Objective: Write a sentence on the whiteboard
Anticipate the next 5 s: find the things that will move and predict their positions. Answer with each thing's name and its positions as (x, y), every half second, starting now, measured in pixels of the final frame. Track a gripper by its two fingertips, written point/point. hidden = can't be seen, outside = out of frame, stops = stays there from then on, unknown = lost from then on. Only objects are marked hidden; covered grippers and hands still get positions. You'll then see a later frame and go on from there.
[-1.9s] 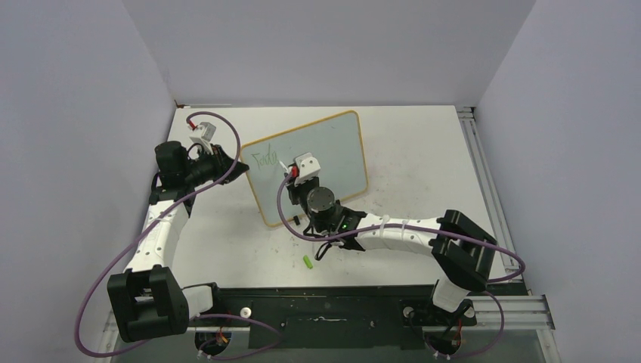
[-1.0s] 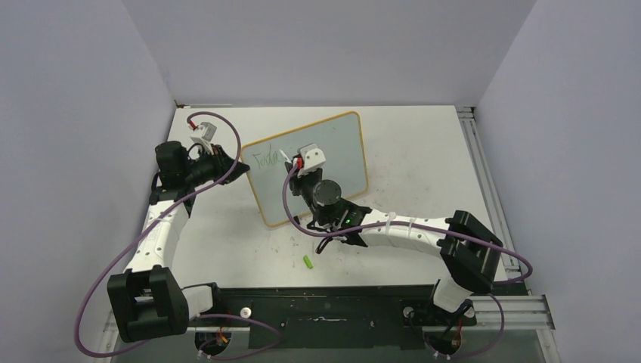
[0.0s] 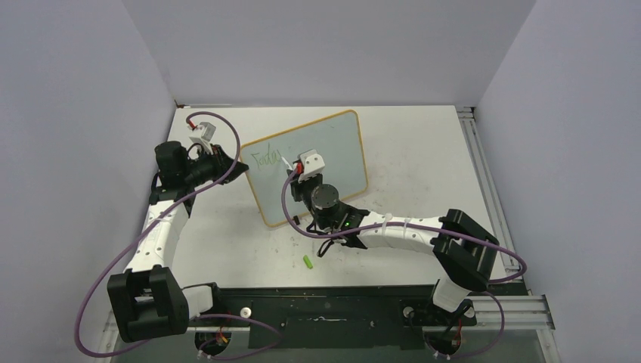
white marker pen: (290, 167) (295, 163) (297, 161) (295, 163) (293, 172) (290, 181) (292, 177) (301, 160) (298, 156) stops
robot's right gripper: (290, 169)/(295, 167) (293, 165)/(298, 163) (294, 160)/(299, 158) (293, 161)/(298, 159) (291, 172)/(296, 170) (289, 182)/(293, 180) (290, 183)/(294, 181) (303, 159)/(307, 157) (297, 154)/(301, 152) stops

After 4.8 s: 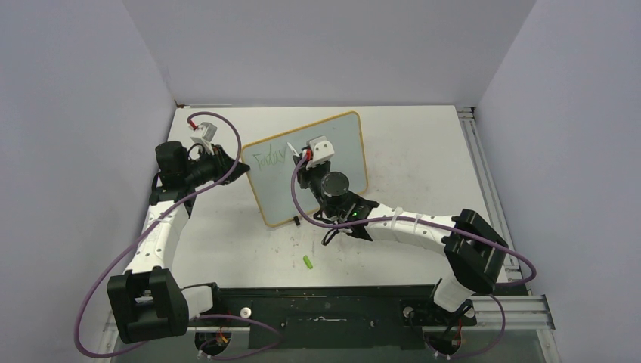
white marker pen: (297, 155) (298, 156) (299, 161) (304, 158) (305, 157) (301, 158) (302, 162) (305, 163) (310, 163) (318, 157) (326, 152)
robot's right gripper: (296, 155)/(301, 153) (298, 156)/(303, 154) (297, 162)/(302, 160) (304, 159)/(308, 157) (303, 157)/(308, 155) (301, 158)/(305, 156) (302, 162)/(306, 160) (306, 164)/(310, 162) (304, 168)/(309, 167) (302, 174)/(307, 171) (322, 154)/(327, 153)

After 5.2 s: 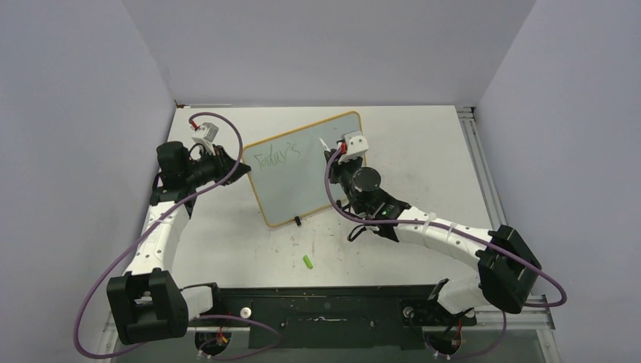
white marker pen: (329, 150) (319, 152) (316, 146) (314, 155) (316, 164) (315, 169) (317, 160) (313, 160) (311, 159) (312, 158) (316, 154)
robot's right gripper: (326, 151)/(331, 150) (317, 152)/(322, 150) (314, 147)/(318, 145) (312, 156)/(317, 154) (315, 166)/(320, 164) (313, 172)/(318, 170) (314, 159)/(319, 157) (311, 161)/(315, 158) (309, 160)/(314, 158) (312, 158)/(316, 156) (314, 155)/(319, 154)

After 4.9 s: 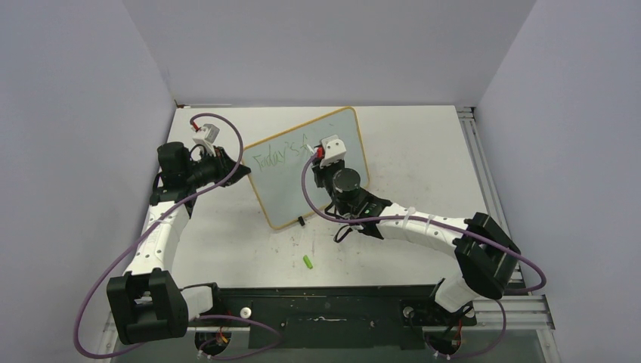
white marker pen: (316, 154) (319, 151) (319, 151) (319, 152) (321, 158) (323, 156) (325, 157) (326, 157) (327, 157) (329, 150) (325, 143)
robot's right gripper: (314, 156)/(319, 154) (317, 152)/(322, 150) (318, 152)/(323, 150) (318, 153)/(323, 151) (321, 160)/(325, 158) (322, 158)/(327, 156) (321, 153)/(326, 151) (322, 155)/(327, 154) (325, 158)/(330, 157) (328, 151)/(332, 150) (324, 143)/(328, 142)

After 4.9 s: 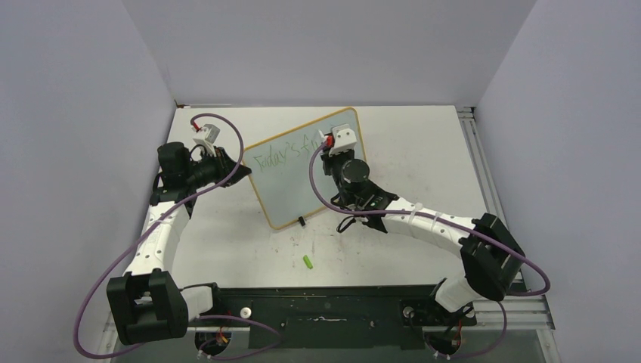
white marker pen: (325, 142) (324, 143) (329, 154) (332, 147) (334, 140) (332, 141) (330, 141) (333, 148) (336, 154) (337, 154) (342, 150)
robot's right gripper: (324, 143)/(329, 141) (323, 144)/(328, 142) (328, 156)/(332, 155) (330, 154)/(335, 152) (330, 139)/(335, 138) (327, 140)/(332, 138) (328, 140)/(333, 139) (331, 152)/(336, 150) (334, 155)/(339, 153) (335, 155)/(340, 153) (341, 149)/(345, 148)

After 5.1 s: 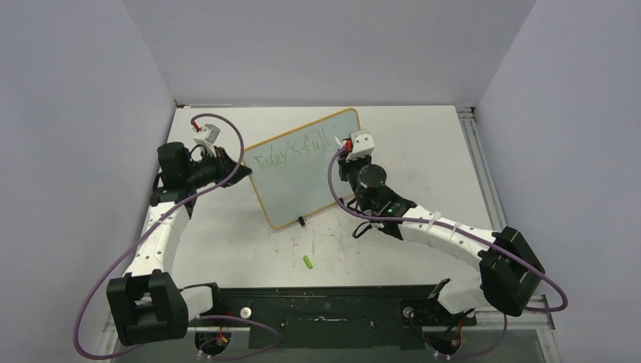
white marker pen: (343, 149) (350, 144) (360, 140) (353, 143) (348, 141) (345, 146) (349, 147) (350, 144) (349, 140) (349, 134) (349, 129)
robot's right gripper: (341, 149)/(346, 148) (348, 145)/(353, 144) (358, 141)/(362, 139) (348, 145)/(353, 143) (346, 141)/(350, 139) (342, 146)/(346, 144) (348, 147)/(352, 145) (346, 144)/(351, 142) (351, 138)/(355, 137) (349, 128)/(354, 126) (347, 128)/(351, 127)

